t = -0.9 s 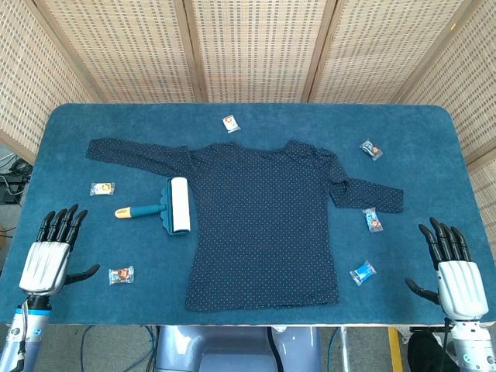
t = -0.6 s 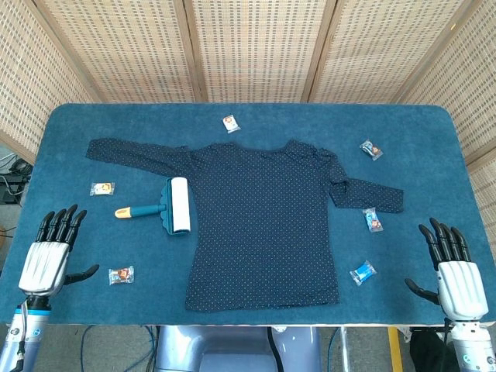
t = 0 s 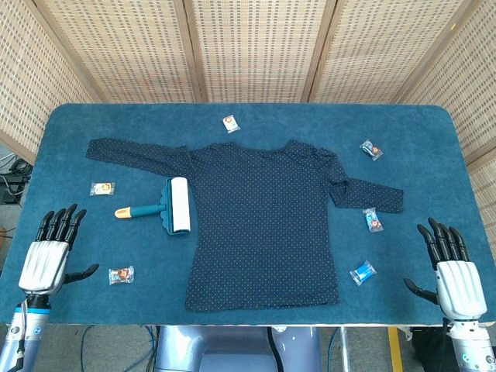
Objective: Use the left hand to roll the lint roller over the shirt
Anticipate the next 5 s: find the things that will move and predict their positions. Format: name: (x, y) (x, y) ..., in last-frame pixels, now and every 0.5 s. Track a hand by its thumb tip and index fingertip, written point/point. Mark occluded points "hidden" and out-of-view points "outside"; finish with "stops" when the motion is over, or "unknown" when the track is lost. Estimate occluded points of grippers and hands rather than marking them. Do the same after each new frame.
teal lint roller: (165, 207) (165, 207) (165, 207) (165, 207) (165, 207) (165, 207) (165, 207) (165, 206) (164, 202) (169, 197) (187, 201)
left robot hand: (98, 264)/(85, 209) (99, 264)/(86, 209) (111, 248)/(104, 195) (118, 225)/(115, 199) (127, 214)/(126, 198) (135, 214)/(135, 198) (138, 217)/(139, 201) (139, 217)/(141, 203) (135, 211)/(137, 198) (139, 205)/(142, 192) (160, 205)/(164, 192)
right robot hand: (404, 279)/(418, 225) (403, 280)/(417, 226) (405, 279)/(419, 225) (408, 277)/(422, 223) (410, 276)/(425, 222) (413, 274)/(429, 220) (414, 274)/(431, 220) (414, 273)/(432, 220) (416, 273)/(434, 219) stops

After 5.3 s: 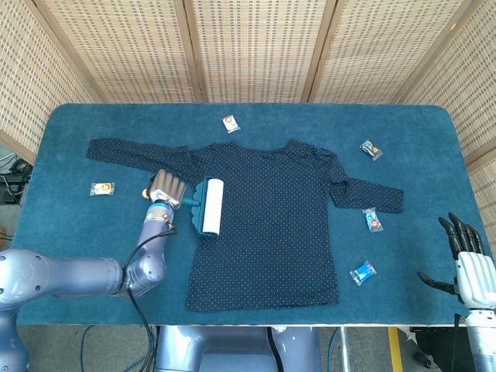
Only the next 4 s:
teal lint roller: (198, 205) (221, 211) (234, 212) (219, 213) (190, 212) (203, 212) (233, 215) (227, 217) (198, 211)
left robot hand: (172, 206)/(178, 195) (197, 209)/(204, 201) (211, 210)/(218, 204) (195, 211)/(202, 205) (165, 211)/(172, 204) (178, 211)/(185, 203) (210, 215)/(216, 207) (202, 215)/(209, 207) (171, 213)/(177, 202)

